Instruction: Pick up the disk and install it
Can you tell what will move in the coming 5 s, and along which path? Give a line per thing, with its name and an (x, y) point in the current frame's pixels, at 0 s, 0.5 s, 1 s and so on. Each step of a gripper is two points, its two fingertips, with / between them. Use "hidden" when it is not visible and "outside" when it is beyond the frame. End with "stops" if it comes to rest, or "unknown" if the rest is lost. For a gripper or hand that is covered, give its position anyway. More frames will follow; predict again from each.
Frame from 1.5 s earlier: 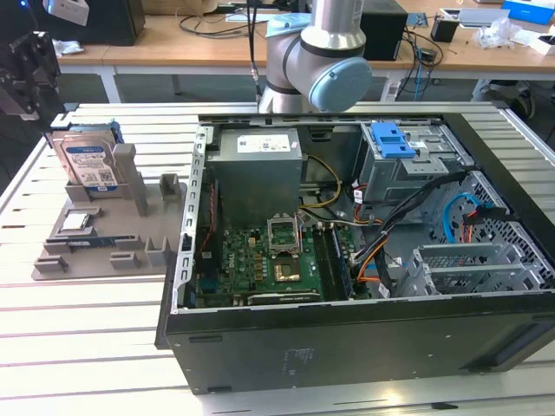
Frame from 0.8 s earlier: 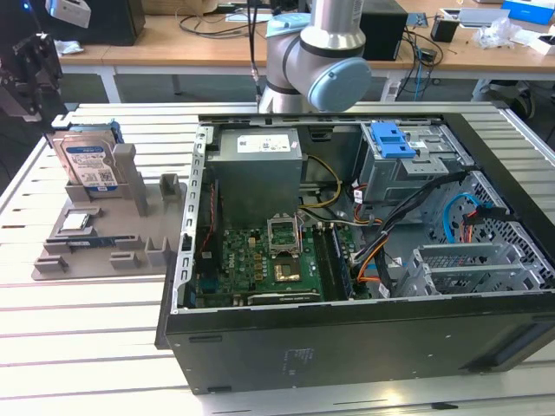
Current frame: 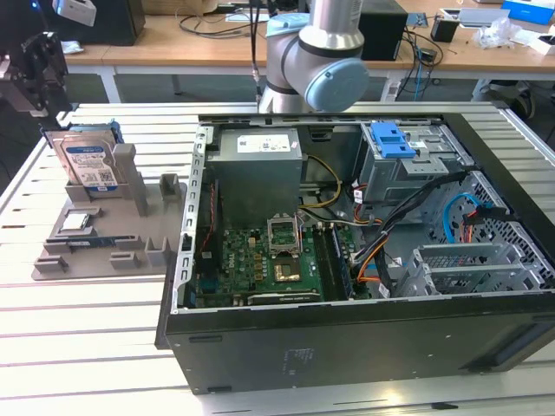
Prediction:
gripper: (63, 112)/(51, 129) (66, 111)/(55, 127) (68, 117)/(57, 133) (69, 120)/(59, 136) (71, 125)/(61, 142) (74, 131)/(64, 148) (76, 138)/(68, 154) (77, 140)/(68, 157) (77, 140)/(68, 157) (76, 142)/(68, 156) (75, 145)/(70, 155)

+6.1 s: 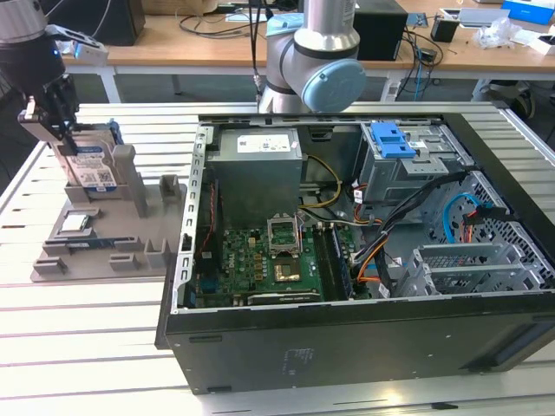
hard disk in blue caddy: (92, 160) (90, 156) (88, 151) (87, 148) (86, 146) (85, 144) (83, 140) (80, 135) (78, 131) (77, 128) (74, 120)
gripper: (74, 145)/(69, 155) (72, 140)/(67, 150) (70, 135)/(64, 145) (68, 131)/(62, 141) (67, 129)/(61, 138) (66, 127)/(60, 136) (65, 125)/(59, 135) (62, 119)/(56, 129) (60, 115)/(54, 124) (57, 109)/(51, 119) (54, 102)/(47, 111)

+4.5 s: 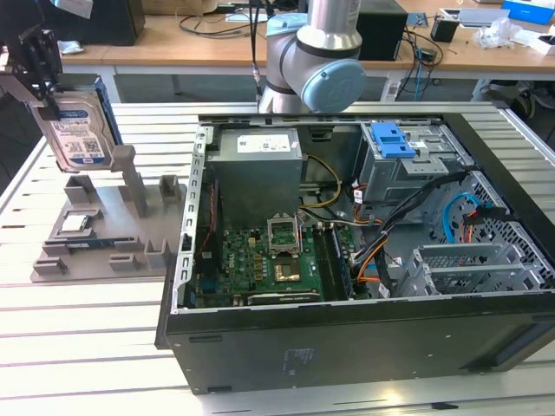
hard disk in blue caddy: (77, 128) (74, 120) (71, 114) (68, 108) (64, 97) (60, 88) (58, 83) (56, 78) (54, 73) (50, 65) (46, 55)
gripper: (57, 109)/(51, 119) (54, 102)/(47, 111) (50, 94)/(43, 103) (48, 89)/(40, 98) (43, 79)/(35, 88) (39, 70)/(31, 78) (35, 61)/(26, 70) (32, 56)/(23, 64) (29, 50)/(21, 59) (25, 41)/(16, 50) (21, 33)/(12, 41)

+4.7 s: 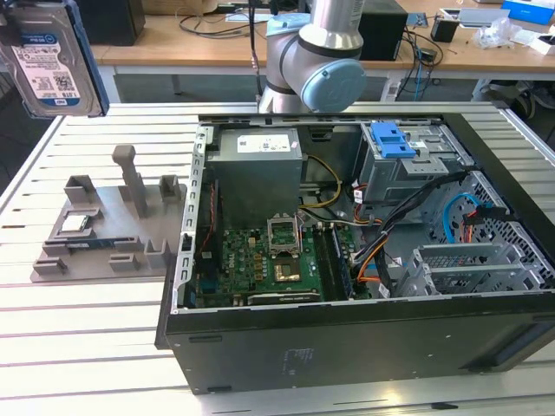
hard disk in blue caddy: (49, 62) (44, 50) (44, 43) (51, 43) (59, 42) (66, 41) (74, 41) (88, 41) (103, 41) (118, 41) (134, 41)
gripper: (24, 38)/(15, 46) (19, 29)/(10, 37) (13, 16)/(3, 24) (13, 15)/(3, 23) (18, 15)/(8, 23) (30, 15)/(20, 23) (48, 16)/(39, 23) (62, 16)/(54, 23) (81, 16)/(74, 23) (99, 16)/(93, 23) (113, 16)/(108, 23)

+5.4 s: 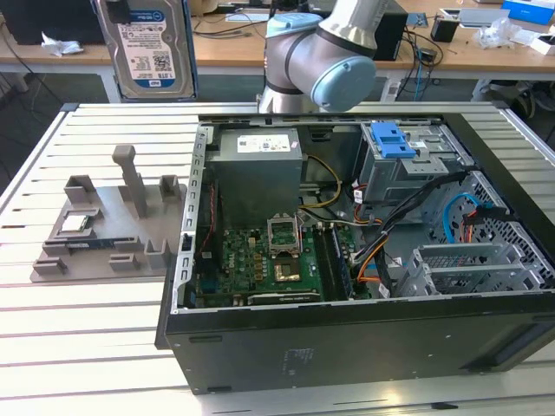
hard disk in blue caddy: (147, 41) (155, 42) (163, 43) (172, 45) (180, 46) (184, 48) (188, 51) (192, 53) (197, 54) (203, 55) (209, 57)
gripper: (123, 16)/(118, 23) (134, 16)/(129, 23) (143, 16)/(139, 24) (151, 18)/(148, 25) (158, 20)/(155, 28) (160, 22)/(157, 30) (164, 24)/(160, 32) (169, 26)/(166, 34) (173, 27)/(170, 35) (177, 29)/(175, 37) (184, 30)/(181, 38)

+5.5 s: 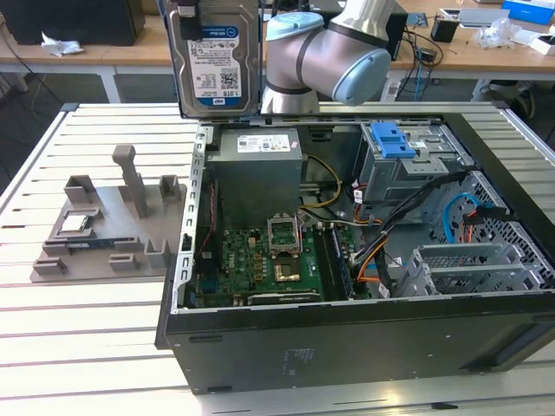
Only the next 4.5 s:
hard disk in blue caddy: (215, 58) (224, 59) (235, 60) (247, 61) (260, 63) (272, 65) (285, 67) (298, 69) (307, 72) (317, 75)
gripper: (191, 31)/(189, 40) (198, 32)/(196, 41) (208, 33)/(206, 42) (224, 34)/(224, 42) (236, 34)/(235, 43) (250, 36)/(251, 44) (261, 37)/(262, 46) (273, 41)/(275, 51) (281, 44)/(283, 53) (291, 47)/(293, 57)

